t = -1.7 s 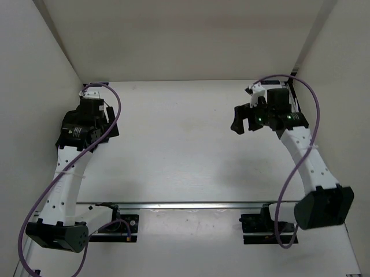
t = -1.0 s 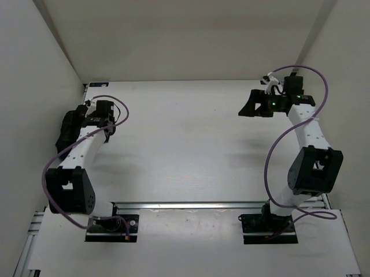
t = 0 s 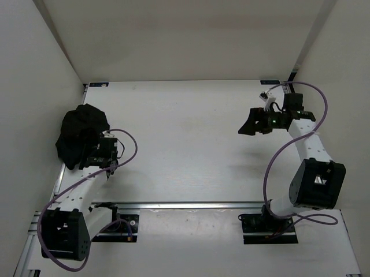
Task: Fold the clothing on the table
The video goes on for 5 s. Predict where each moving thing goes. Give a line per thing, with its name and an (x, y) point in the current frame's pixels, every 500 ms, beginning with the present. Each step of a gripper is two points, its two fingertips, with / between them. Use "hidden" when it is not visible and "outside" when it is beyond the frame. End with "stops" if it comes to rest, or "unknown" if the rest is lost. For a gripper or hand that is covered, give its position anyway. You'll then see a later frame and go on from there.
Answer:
black pleated skirt: (81, 134) (81, 134) (81, 134) (81, 134) (82, 131) (115, 129) (161, 131) (176, 133) stops
robot's left gripper: (81, 165)/(100, 168) (69, 171)/(88, 170) (72, 162)/(90, 161) (66, 157)/(83, 153) (82, 159)/(82, 159) (137, 131)/(137, 131) (150, 162)/(163, 173) (138, 157)/(156, 162) (135, 175)/(148, 166) (140, 163)/(140, 150) (143, 178)/(147, 162)
robot's right gripper: (239, 131)/(251, 129) (245, 87)/(257, 87) (232, 97)/(244, 97) (248, 93)/(261, 95) (259, 98)/(273, 102) (265, 111)/(278, 115) (257, 119)/(269, 122) (227, 134)/(236, 136) (220, 135)/(229, 135) (228, 131)/(237, 132) (228, 131)/(237, 133)

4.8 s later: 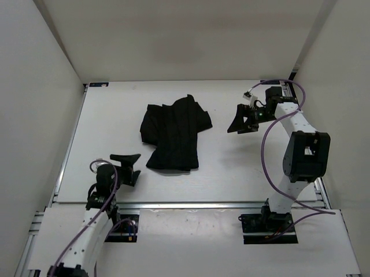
black pleated skirt: (176, 133) (175, 133) (174, 133) (178, 129) (194, 112) (204, 104) (206, 103) (209, 101) (203, 105) (203, 113) (198, 86)
robot's left gripper: (140, 170)/(140, 155) (152, 174)/(159, 159) (155, 170)/(162, 157) (160, 149)/(160, 149) (200, 77)/(200, 77) (207, 86)/(207, 86) (209, 83)/(209, 83) (204, 83)/(204, 83) (184, 101)/(184, 101) (180, 104)/(180, 104) (176, 85)/(176, 85)
robot's right gripper: (228, 131)/(237, 132) (228, 132)/(237, 133) (231, 131)/(240, 132) (231, 130)/(241, 132) (220, 122)/(232, 112) (195, 130)/(208, 123) (189, 126)/(202, 124) (209, 127)/(209, 127) (233, 102)/(233, 102) (228, 106)/(228, 106) (225, 71)/(225, 71)

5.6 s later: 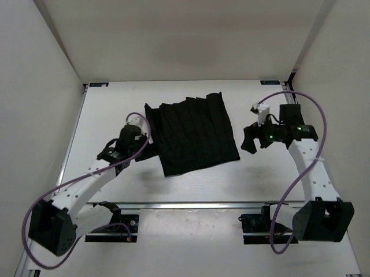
black pleated skirt: (191, 134) (191, 134) (191, 134) (192, 136) (193, 142) (194, 147) (194, 149) (194, 141) (195, 124) (194, 120) (194, 119)
robot's left gripper: (150, 153)/(166, 148) (153, 165)/(167, 158) (160, 172)/(173, 165) (164, 172)/(171, 168) (166, 171)/(166, 171) (157, 161)/(157, 161) (154, 183)/(154, 183) (156, 152)/(156, 152) (161, 113)/(162, 110) (151, 102)/(161, 90) (159, 110)/(173, 105)
robot's right gripper: (241, 147)/(255, 137) (240, 145)/(250, 146) (237, 149)/(247, 151) (232, 151)/(242, 154) (234, 158)/(234, 158) (239, 154)/(239, 154) (236, 169)/(236, 169) (240, 150)/(240, 150) (235, 102)/(240, 104) (261, 92)/(273, 93) (232, 96)/(239, 94)

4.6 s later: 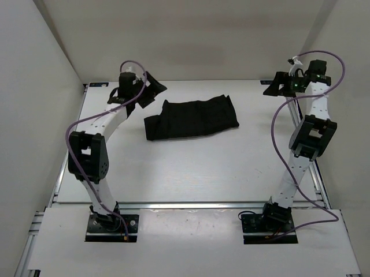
black pleated skirt: (194, 119) (194, 119) (194, 119) (194, 119) (194, 119) (194, 119) (196, 120) (198, 122) (204, 130) (194, 132) (198, 87)
robot's left gripper: (155, 99)/(166, 89) (158, 112)/(172, 107) (157, 100)/(171, 96) (162, 107)/(170, 105) (165, 107)/(168, 106) (166, 107)/(166, 107) (166, 111)/(166, 111) (173, 118)/(173, 118) (174, 140)/(174, 140) (160, 111)/(160, 111) (164, 83)/(164, 83)
robot's right gripper: (263, 93)/(274, 94) (229, 97)/(236, 94) (219, 97)/(228, 93) (217, 98)/(227, 95) (216, 98)/(224, 96) (218, 99)/(219, 98) (220, 90)/(220, 90) (235, 97)/(235, 97) (240, 97)/(240, 97) (228, 109)/(228, 109) (234, 69)/(234, 69)

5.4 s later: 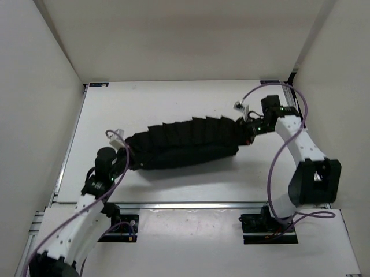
black pleated skirt: (187, 143) (192, 174) (192, 179) (192, 177) (193, 171) (197, 160) (202, 150) (205, 145) stops
robot's left gripper: (152, 154)/(152, 154) (147, 163)/(147, 163) (149, 166)/(149, 166) (150, 167)/(150, 167) (152, 151)/(152, 151) (157, 139)/(157, 139) (160, 125)/(163, 123) (154, 103)/(168, 97) (183, 131)/(190, 133) (171, 136)/(171, 136) (176, 123)/(176, 123)
robot's right gripper: (229, 145)/(229, 145) (224, 151)/(224, 151) (226, 161)/(226, 161) (225, 156)/(225, 156) (227, 149)/(227, 149) (230, 143)/(230, 143) (234, 132)/(234, 132) (241, 118)/(256, 118) (234, 129)/(234, 129) (224, 147)/(224, 147) (232, 137)/(232, 137)

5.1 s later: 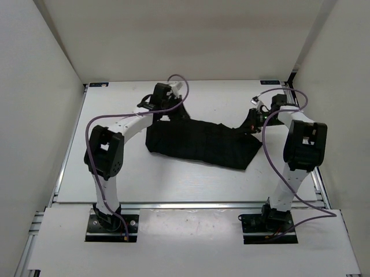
black pleated skirt: (203, 143) (202, 143) (201, 140) (201, 139) (200, 138) (200, 138) (200, 139) (201, 139) (205, 138) (208, 136) (207, 132)
robot's left gripper: (190, 118)/(190, 118) (214, 159)/(214, 159) (216, 136)/(216, 136) (167, 140)/(167, 140) (167, 122)/(167, 122) (203, 141)/(203, 141) (205, 145)/(205, 145) (205, 145)/(205, 145) (207, 145)/(207, 145) (179, 140)/(179, 140) (168, 150)/(168, 150)
robot's right gripper: (235, 132)/(235, 132) (226, 141)/(226, 141) (233, 138)/(233, 138) (229, 136)/(229, 136) (230, 138)/(238, 143) (238, 151)/(247, 163) (233, 150)/(239, 164) (232, 149)/(235, 154) (241, 147)/(241, 147) (250, 132)/(250, 132) (236, 117)/(236, 117)

